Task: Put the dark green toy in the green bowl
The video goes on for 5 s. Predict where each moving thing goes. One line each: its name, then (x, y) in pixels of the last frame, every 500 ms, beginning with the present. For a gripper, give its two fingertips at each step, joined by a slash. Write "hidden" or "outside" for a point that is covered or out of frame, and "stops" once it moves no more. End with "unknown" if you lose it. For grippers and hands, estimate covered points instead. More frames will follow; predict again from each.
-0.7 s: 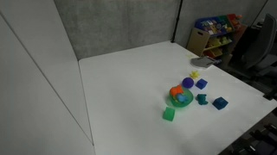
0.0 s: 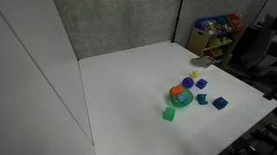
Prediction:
gripper: outside/(275, 56) (273, 50)/(243, 53) (249, 52)/(222, 54) (233, 56)/(209, 57) (226, 62)/(206, 63) (219, 68)/(203, 69) (220, 71)/(205, 72) (219, 71)/(204, 72) (218, 80)/(205, 81) (218, 85)/(205, 85) (213, 90)/(200, 89)

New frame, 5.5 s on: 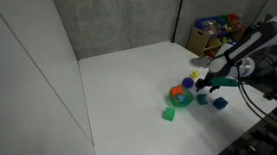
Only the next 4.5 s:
dark green toy: (202, 99) (202, 99) (202, 96) (201, 89) (197, 86) (192, 91) (188, 95) stops
gripper: (210, 93)/(197, 92) (208, 97)/(196, 97) (204, 98)/(198, 98) (202, 87)/(197, 86) (198, 85)/(194, 85) (199, 88)/(190, 87) (203, 82)/(190, 81) (213, 73)/(198, 71) (228, 63)/(213, 63) (253, 51)/(238, 54)

